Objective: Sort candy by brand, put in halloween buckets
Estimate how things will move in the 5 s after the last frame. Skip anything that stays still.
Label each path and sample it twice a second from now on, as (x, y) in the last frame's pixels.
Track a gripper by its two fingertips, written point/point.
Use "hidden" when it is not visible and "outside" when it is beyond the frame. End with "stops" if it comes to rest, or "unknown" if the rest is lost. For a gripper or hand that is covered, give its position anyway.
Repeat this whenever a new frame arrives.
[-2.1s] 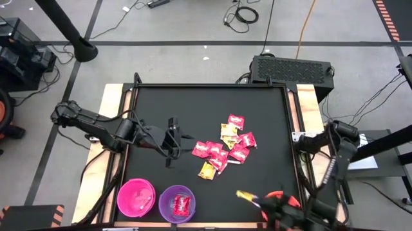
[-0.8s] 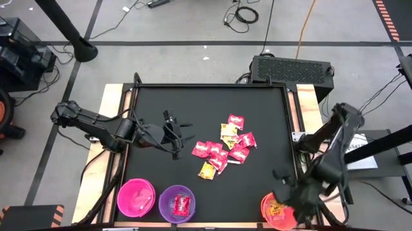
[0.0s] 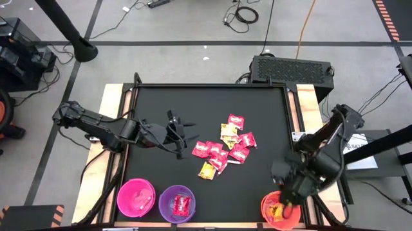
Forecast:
pale pink candy roll: (234, 162) (234, 162) (234, 162) (234, 162) (234, 162) (233, 162) (233, 163) (230, 166) hidden (213, 152) (213, 152)
left gripper: (196, 124)/(199, 135) (203, 122)/(205, 133) (201, 123)/(204, 134) (200, 123)/(203, 135) (196, 126)/(198, 138) (189, 131)/(191, 142) (187, 131)/(188, 143) (186, 138)/(187, 149) (190, 139)/(191, 151) (194, 137)/(194, 150) (199, 145)/(198, 157)
right gripper: (279, 194)/(277, 184) (237, 169)/(236, 158) (234, 168)/(233, 157) (232, 166)/(232, 157) (232, 165)/(232, 159) (233, 164)/(233, 161) (233, 164)/(233, 162) (232, 167)/(232, 164) (218, 163)/(218, 160) (215, 153)/(215, 151) (215, 153)/(215, 151)

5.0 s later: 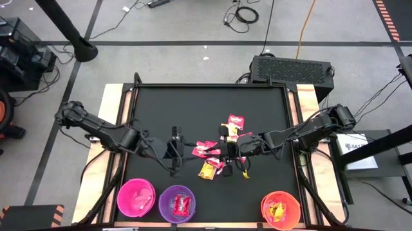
pale pink candy roll: (213, 152) (213, 152) (213, 153) (213, 153) (201, 148) (191, 129) (183, 125) (176, 132) (154, 160) (135, 164) (138, 166)
left gripper: (199, 145)/(198, 157) (204, 148)/(203, 159) (206, 150)/(205, 158) (207, 153)/(207, 157) (198, 147)/(198, 150) (186, 128)/(187, 131) (178, 125)/(179, 128) (174, 127)/(175, 130) (167, 129)/(167, 134) (155, 128)/(156, 133) (143, 139)/(145, 143)
right gripper: (215, 153)/(215, 151) (215, 153)/(215, 151) (213, 156)/(213, 151) (210, 160)/(210, 151) (213, 163)/(213, 150) (223, 163)/(223, 149) (223, 163)/(223, 149) (224, 163)/(223, 149) (224, 163)/(223, 149) (224, 163)/(223, 149) (221, 155)/(220, 141)

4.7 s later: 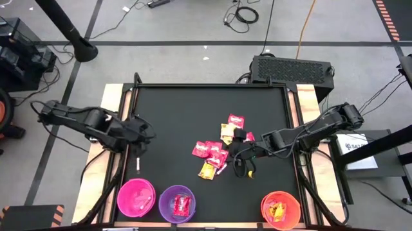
left gripper: (148, 131)/(149, 136) (139, 145)/(143, 148) (135, 163)/(144, 160) (135, 166)/(144, 163) (135, 168)/(143, 166) (135, 169)/(143, 167) (136, 169)/(141, 167) (136, 168)/(139, 167) (136, 168)/(139, 168) (139, 167)/(141, 167) (140, 171)/(143, 171)
right gripper: (224, 163)/(223, 149) (219, 150)/(218, 135) (215, 141)/(216, 128) (205, 137)/(205, 125) (198, 135)/(198, 123) stops

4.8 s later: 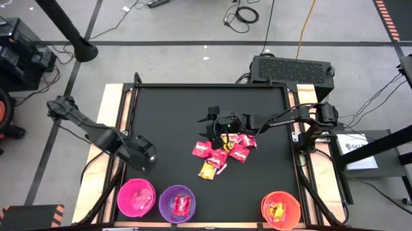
yellow candy packet: hidden hidden (229, 130) (229, 130) (229, 130) (229, 130) (229, 130) (228, 128) (227, 122) (234, 126) (231, 147)
left gripper: (141, 166)/(144, 166) (139, 179)/(142, 178) (137, 192)/(140, 191) (150, 175)/(153, 182) (158, 158)/(163, 169) (163, 146)/(168, 158) (165, 139)/(171, 151) stops
right gripper: (198, 134)/(197, 121) (201, 141)/(202, 130) (205, 149)/(206, 138) (208, 151)/(210, 139) (214, 147)/(215, 135) (221, 140)/(222, 130) (226, 134)/(226, 128) (227, 130)/(227, 127) (226, 126)/(227, 123) (233, 131)/(235, 129) (234, 148)/(236, 146)

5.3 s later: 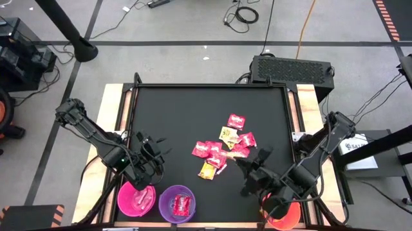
yellow candy packet: (232, 155) (253, 178) (266, 197) (276, 213) stops
left gripper: (166, 138)/(171, 150) (166, 133)/(174, 144) (168, 133)/(175, 143) (169, 133)/(176, 143) (171, 132)/(177, 142) (173, 131)/(179, 141) stops
right gripper: (234, 159)/(235, 157) (256, 180)/(257, 178) (264, 198)/(265, 191) (266, 209)/(266, 199) (246, 193)/(246, 182) (224, 177)/(225, 166) (216, 165)/(216, 154) (218, 157)/(218, 147) stops

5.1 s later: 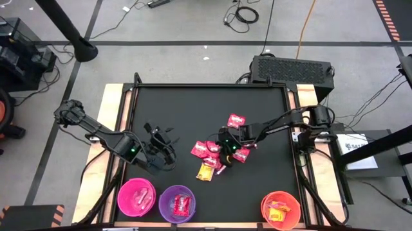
red candy packet: (214, 153) (213, 153) (210, 149) (207, 146) (208, 149) (210, 154) (210, 153) (209, 154) (201, 144) (193, 134) (188, 128)
left gripper: (173, 128)/(180, 138) (173, 128)/(180, 138) (178, 130)/(184, 139) (197, 136)/(201, 147) (205, 141)/(206, 155) (209, 148)/(209, 160) (210, 151)/(209, 157) (208, 154)/(208, 156) (197, 145)/(197, 147) (187, 136)/(187, 138) (180, 130)/(180, 132)
right gripper: (217, 154)/(217, 150) (216, 153)/(216, 150) (216, 148)/(216, 146) (215, 148)/(215, 145) (216, 153)/(216, 150) (218, 153)/(218, 151) (218, 153)/(218, 151) (218, 156)/(219, 150) (223, 154)/(224, 145) (229, 152)/(229, 141) (232, 151)/(232, 138)

